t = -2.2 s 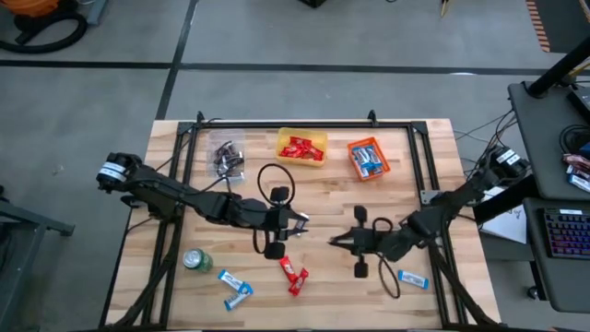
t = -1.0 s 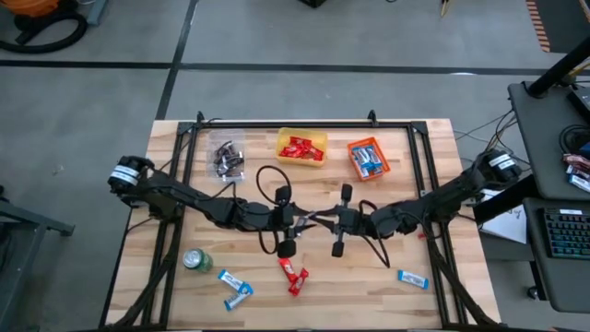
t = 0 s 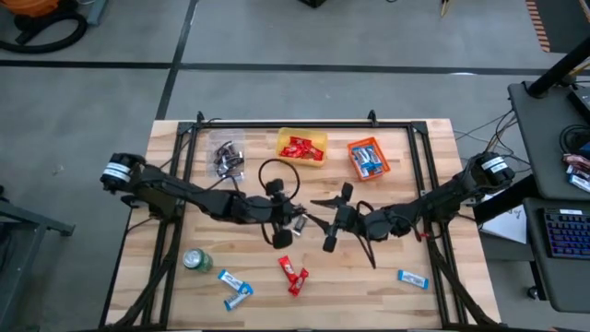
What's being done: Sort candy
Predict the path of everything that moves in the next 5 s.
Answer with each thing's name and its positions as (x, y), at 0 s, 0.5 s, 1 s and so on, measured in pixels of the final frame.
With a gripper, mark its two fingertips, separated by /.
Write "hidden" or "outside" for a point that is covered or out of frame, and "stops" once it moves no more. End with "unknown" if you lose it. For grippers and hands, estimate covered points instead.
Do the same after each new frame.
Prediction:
small dark-wrapped chocolate: (303, 210) hidden hidden hidden hidden hidden hidden hidden hidden hidden (219, 161)
clear plastic container: (226, 156) (226, 156) (226, 157) (228, 159) (230, 162) (233, 164) (235, 164) (225, 157) (219, 154) stops
robot's left gripper: (306, 212)/(306, 212) (257, 171)/(257, 171) (232, 161)/(233, 162) (230, 161)/(235, 165) (251, 166)/(256, 171) (241, 169)/(245, 173) (271, 174)/(273, 177) (250, 172)/(253, 175) (267, 167)/(268, 171) (264, 154)/(264, 161) (265, 158)/(265, 166)

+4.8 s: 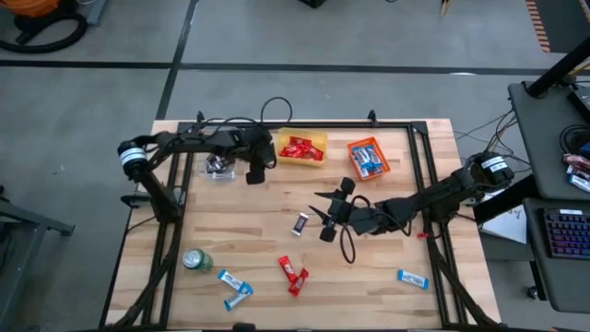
robot's left gripper: (265, 156)/(266, 165) (264, 159)/(264, 165) (261, 159)/(261, 159) (251, 146)/(251, 146) (218, 143)/(219, 143) (228, 162)/(231, 166) (239, 230)/(239, 236) (236, 275)/(235, 281) (230, 277)/(229, 288) (231, 275)/(229, 286) (245, 270)/(245, 270)
robot's right gripper: (310, 205)/(315, 194) (311, 204)/(315, 193) (311, 204)/(315, 193) (310, 207)/(314, 196) (308, 208)/(312, 197) (307, 222)/(309, 210) (318, 243)/(318, 231) (321, 247)/(321, 236) stops

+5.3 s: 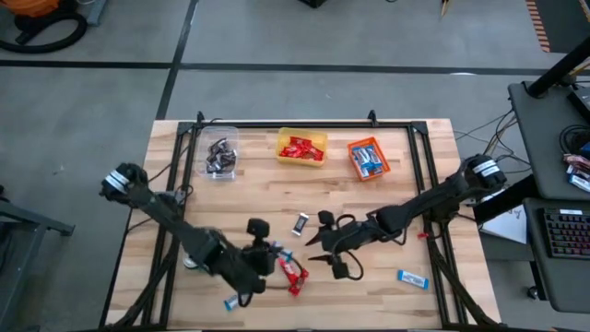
blue candy bar: (281, 252) (285, 246) (287, 242) (291, 235) (307, 212) hidden hidden hidden (365, 162) stops
robot's left gripper: (281, 251)/(281, 252) (288, 244)/(288, 244) (289, 241)/(289, 241) (290, 239)/(290, 240) (282, 223)/(284, 235) (282, 219)/(284, 232) (284, 217)/(286, 229) (294, 214)/(298, 224) (302, 220)/(305, 229) (296, 216)/(300, 224) (296, 221)/(298, 226)
robot's right gripper: (310, 257)/(307, 245) (298, 248)/(297, 236) (291, 251)/(290, 238) (288, 241)/(288, 239) (321, 190)/(321, 189) (368, 153)/(372, 151) (360, 156)/(369, 151) (346, 184)/(353, 177) (345, 190)/(352, 182) (344, 190)/(351, 183) (342, 195)/(348, 188)

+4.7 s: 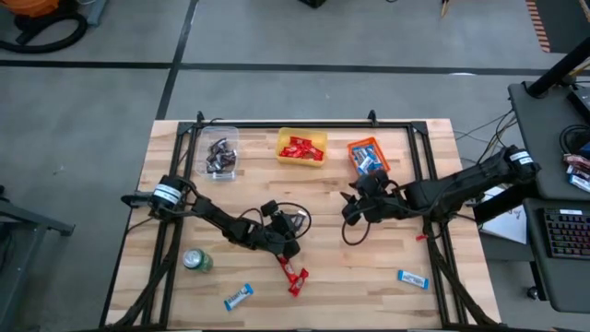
brown and silver chocolate bar: (298, 222) (299, 221) (300, 228) (299, 229) (299, 230) (301, 232) (300, 230) (275, 193) (238, 158) (224, 148) (225, 155)
robot's left gripper: (295, 218)/(299, 226) (298, 226)/(298, 226) (301, 227)/(301, 227) (295, 228)/(296, 234) (295, 226)/(298, 239) (296, 231)/(297, 236) (297, 229)/(298, 233) (283, 198)/(286, 202) (218, 154)/(222, 155) (215, 152)/(223, 156) (248, 184)/(253, 192)

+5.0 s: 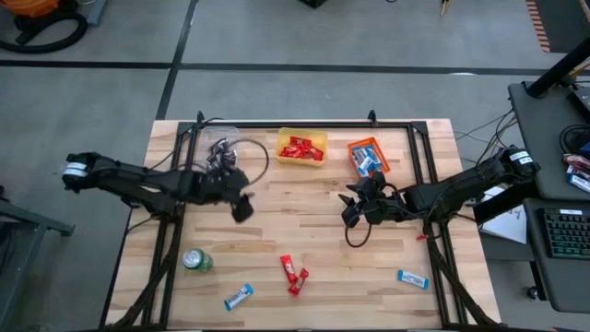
red candy bar: (289, 269) (289, 269) (288, 269) (288, 267) (288, 259) (292, 212) (296, 153) (297, 144) stops
robot's left gripper: (248, 184)/(253, 192) (276, 235)/(274, 246) (287, 259)/(283, 269) (288, 259)/(284, 268) (288, 263)/(288, 264) (290, 207)/(290, 207) (290, 146)/(291, 146) (289, 141)/(292, 146) (299, 178)/(301, 185) (294, 198)/(295, 204) (293, 198)/(295, 205)
robot's right gripper: (340, 195)/(346, 187) (340, 195)/(346, 187) (339, 195)/(346, 188) (338, 195)/(344, 187) (338, 195)/(344, 187) (338, 195)/(344, 188) (338, 195)/(344, 188) (338, 199)/(344, 191) (347, 249)/(350, 242) (392, 270)/(397, 262) (406, 285)/(412, 272)

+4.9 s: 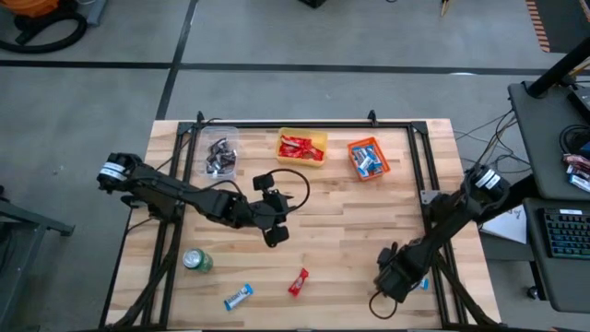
blue candy bar: (413, 279) (413, 280) (384, 251) (355, 223) (355, 169) hidden hidden (365, 153) stops
robot's left gripper: (293, 198)/(295, 205) (293, 198)/(295, 205) (293, 198)/(295, 205) (295, 199)/(297, 205) (295, 199)/(297, 205) (295, 199)/(297, 205) (288, 210)/(290, 216) (264, 248)/(266, 254) (247, 270)/(249, 281) (242, 282)/(246, 297) (239, 284)/(244, 297)
robot's right gripper: (405, 285)/(412, 272) (404, 281)/(407, 273) (395, 271)/(395, 270) (351, 237)/(351, 236) (357, 163)/(357, 163) (368, 152)/(371, 151) (364, 153)/(372, 149) (343, 171)/(349, 165) (339, 175)/(345, 168) stops

